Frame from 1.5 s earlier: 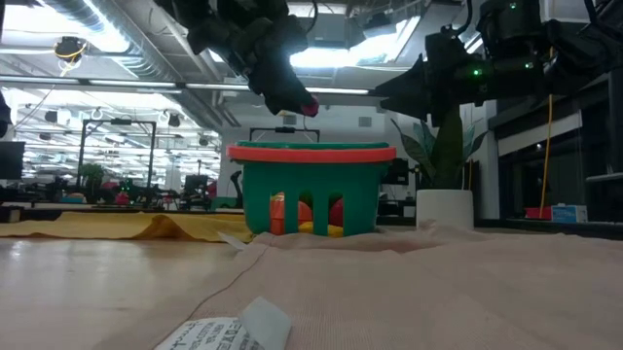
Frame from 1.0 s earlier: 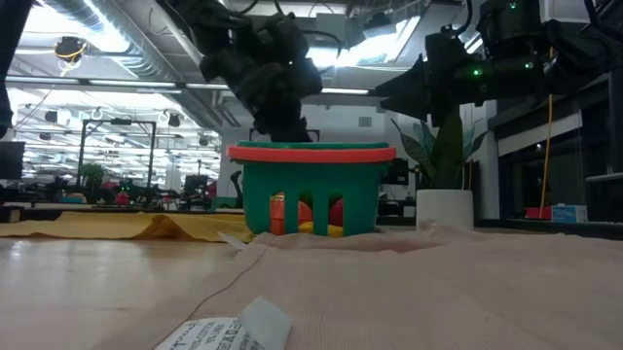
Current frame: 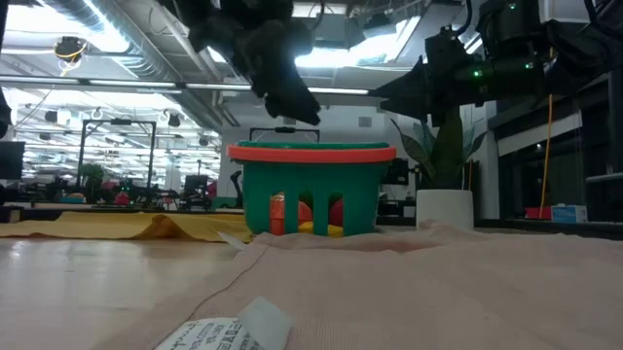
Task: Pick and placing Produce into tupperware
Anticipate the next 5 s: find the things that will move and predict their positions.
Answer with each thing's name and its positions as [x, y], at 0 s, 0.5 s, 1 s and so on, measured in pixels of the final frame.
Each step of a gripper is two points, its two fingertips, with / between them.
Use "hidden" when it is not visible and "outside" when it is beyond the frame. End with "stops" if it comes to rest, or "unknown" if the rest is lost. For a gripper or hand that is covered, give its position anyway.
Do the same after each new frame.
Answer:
robot's left gripper: [319, 122]/[318, 111] [302, 118]/[301, 111] [240, 106]/[236, 96] [182, 129]/[175, 123] [182, 145]/[176, 141] [178, 184]/[175, 187] [172, 194]/[173, 196] [173, 225]/[172, 229] [171, 227]/[170, 231] [177, 228]/[177, 230] [175, 231]/[175, 232]
robot's right gripper: [378, 93]/[382, 105] [380, 107]/[383, 117] [388, 106]/[383, 118] [394, 96]/[385, 110] [395, 94]/[386, 109] [396, 96]/[386, 110] [396, 97]/[386, 110] [397, 95]/[387, 109] [397, 95]/[387, 109] [397, 95]/[387, 110] [399, 101]/[389, 116]

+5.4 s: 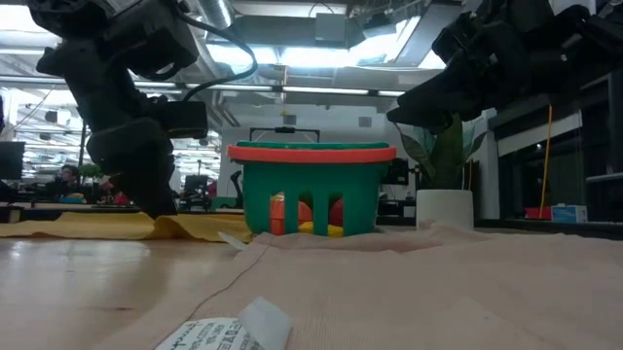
robot's left gripper: [176, 231]/[175, 231] [182, 198]/[181, 195] [180, 147]/[178, 144] [223, 95]/[219, 90] [235, 81]/[232, 75] [282, 95]/[278, 89] [310, 96]/[307, 89] [305, 125]/[303, 119] [306, 146]/[303, 140] [309, 145]/[306, 137] [266, 74]/[255, 60]
robot's right gripper: [399, 102]/[389, 116] [399, 102]/[389, 117] [400, 103]/[390, 118] [399, 100]/[388, 115] [399, 100]/[388, 113] [399, 100]/[388, 114] [399, 101]/[388, 114] [399, 101]/[389, 115] [403, 107]/[392, 122] [409, 104]/[395, 120] [417, 64]/[398, 88]

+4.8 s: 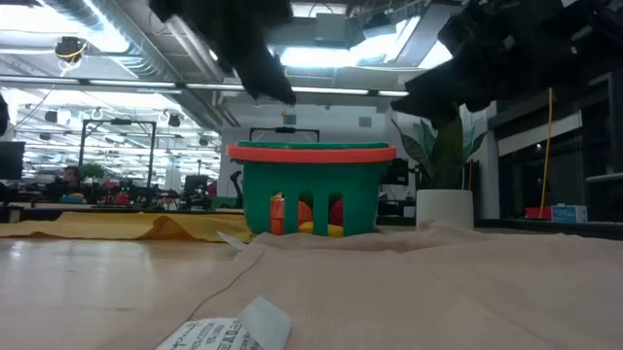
robot's left gripper: [294, 105]/[289, 93] [215, 50]/[195, 33] [157, 49]/[135, 33] [167, 81]/[155, 74] [176, 108]/[169, 103] [179, 115]/[177, 112] [178, 119]/[174, 113] stops
robot's right gripper: [407, 89]/[393, 106] [435, 46]/[409, 73] outside/[423, 12] outside/[493, 5] [532, 13]/[499, 36] [507, 39]/[484, 56] [497, 46]/[479, 64] [497, 47]/[478, 65] [501, 56]/[483, 72] [508, 57]/[489, 74] [508, 57]/[489, 74]

